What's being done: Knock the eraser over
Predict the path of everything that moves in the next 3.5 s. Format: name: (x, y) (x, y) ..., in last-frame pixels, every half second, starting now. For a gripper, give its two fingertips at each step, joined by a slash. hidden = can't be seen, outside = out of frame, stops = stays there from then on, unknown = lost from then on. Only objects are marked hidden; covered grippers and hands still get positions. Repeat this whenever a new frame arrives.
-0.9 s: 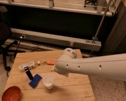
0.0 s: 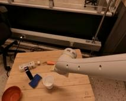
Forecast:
robot's right gripper: (65, 75)/(50, 70) (65, 75)/(50, 70) (65, 75)/(50, 70) (64, 70)/(50, 67) (52, 65)/(47, 66) (36, 68)/(36, 68) (25, 72)/(24, 72) (14, 72)/(13, 73)

